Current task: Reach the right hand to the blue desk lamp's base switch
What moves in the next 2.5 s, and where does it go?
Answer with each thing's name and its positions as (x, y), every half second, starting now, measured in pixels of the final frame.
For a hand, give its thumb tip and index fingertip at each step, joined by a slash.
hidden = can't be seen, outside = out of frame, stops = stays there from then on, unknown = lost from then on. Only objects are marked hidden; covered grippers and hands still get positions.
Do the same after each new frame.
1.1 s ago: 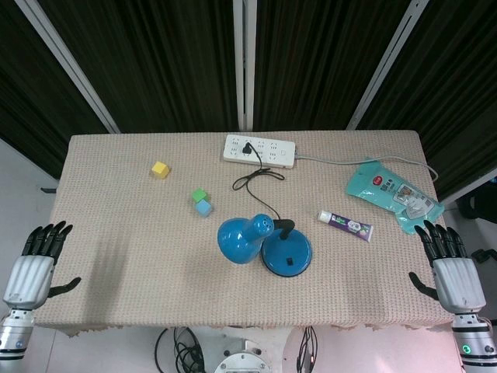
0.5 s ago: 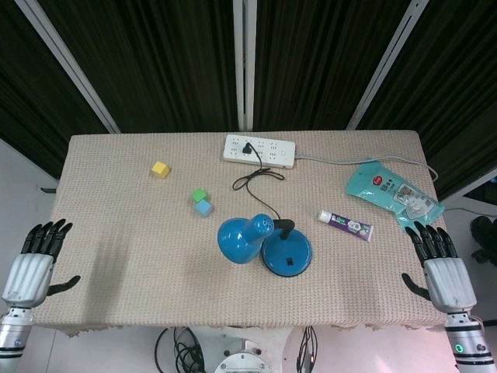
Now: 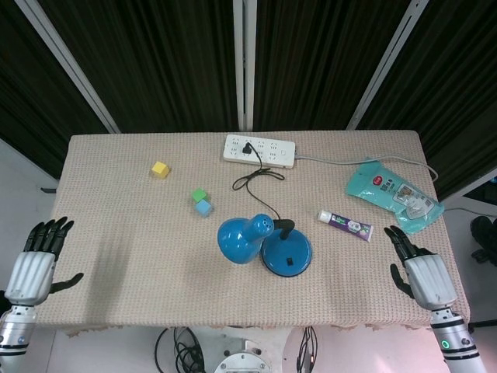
right robot hand: (393, 265)/(385, 228) (348, 280)/(325, 255) (328, 288)/(305, 265) (317, 284)/(291, 263) (313, 285)/(289, 262) (312, 285)/(290, 262)

